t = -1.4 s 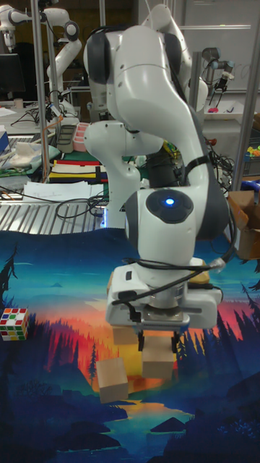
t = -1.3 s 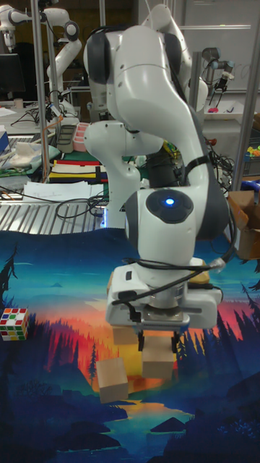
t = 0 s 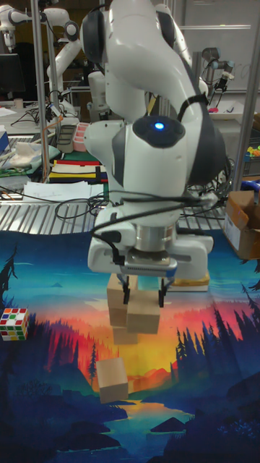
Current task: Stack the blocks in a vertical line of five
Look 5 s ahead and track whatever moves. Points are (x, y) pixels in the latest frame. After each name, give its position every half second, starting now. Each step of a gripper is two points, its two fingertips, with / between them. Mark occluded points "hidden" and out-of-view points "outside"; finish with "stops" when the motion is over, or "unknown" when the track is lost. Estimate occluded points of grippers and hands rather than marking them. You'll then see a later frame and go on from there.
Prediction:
light wooden block: (143, 312) (137, 303) (131, 294) (126, 287) (125, 285) (124, 283) (124, 283) (124, 282) (121, 278) (120, 273) (120, 270)
robot gripper: (126, 304)/(161, 307) (120, 295)/(155, 297) (114, 286)/(149, 288) (109, 279)/(144, 281) (108, 277)/(143, 279) (108, 275)/(142, 277) (107, 274)/(142, 277) (107, 274)/(142, 277) (105, 269)/(139, 273) (103, 265)/(137, 269) (103, 261)/(137, 265)

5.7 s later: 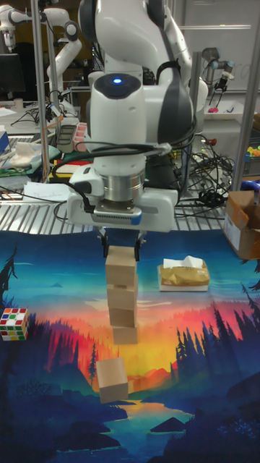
light wooden block: (121, 266) (121, 267) (121, 268) (121, 270) stops
robot gripper: (105, 257)/(137, 261) (105, 259)/(138, 262) (105, 260)/(138, 264) (106, 262)/(138, 265) (105, 262)/(138, 266) (104, 261)/(138, 267) (102, 261)/(141, 267) (100, 261)/(142, 268) (98, 262)/(142, 270) (97, 264)/(141, 271) (97, 271)/(143, 279)

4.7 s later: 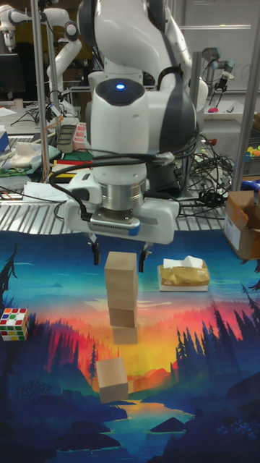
robot gripper: (96, 264)/(141, 272) (98, 276)/(144, 284) (101, 287)/(148, 295) (101, 296)/(149, 304) (101, 305)/(150, 313) (100, 313)/(149, 321) (98, 321)/(147, 328) (97, 326)/(147, 333) (98, 326)/(147, 333) (99, 326)/(147, 333) (99, 330)/(147, 336)

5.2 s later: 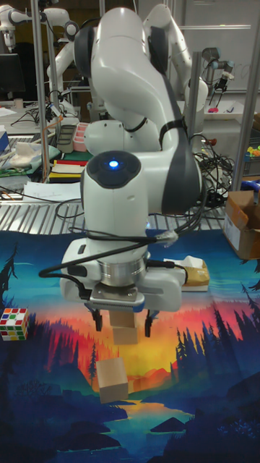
robot gripper: (99, 331)/(147, 337) (94, 342)/(142, 346) (89, 352)/(138, 354) (89, 359)/(137, 361) (88, 365)/(136, 366) (88, 371)/(135, 371) (89, 374)/(135, 374) (90, 375)/(134, 375) (91, 377)/(133, 376) (92, 378)/(132, 377) (94, 380)/(131, 378)

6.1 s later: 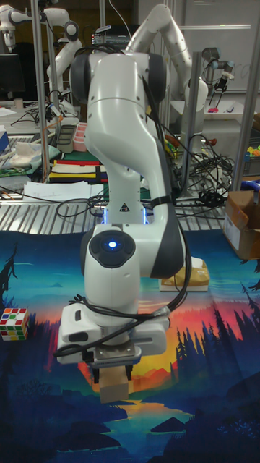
light wooden block: (113, 380) (115, 366) (116, 351) (117, 340) (117, 332) (116, 321) (115, 318) stops
robot gripper: (96, 383)/(130, 380) (97, 367)/(131, 366) (98, 352)/(133, 352) (99, 340)/(134, 341) (99, 332)/(134, 334) (98, 321)/(133, 323) (97, 317)/(132, 320) (95, 316)/(130, 319) stops

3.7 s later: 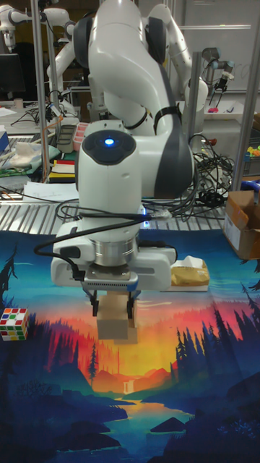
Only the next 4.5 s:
light wooden block: (113, 317) (113, 318) (113, 318) (112, 316) (111, 312) (110, 306) (110, 290) (112, 278) (114, 267) (116, 256)
robot gripper: (95, 316)/(130, 319) (95, 317)/(130, 319) (95, 318)/(130, 319) (94, 315)/(130, 316) (93, 311)/(129, 312) (92, 304)/(128, 305) (91, 287)/(128, 290) (94, 276)/(130, 278) (96, 264)/(133, 267) (98, 252)/(135, 255)

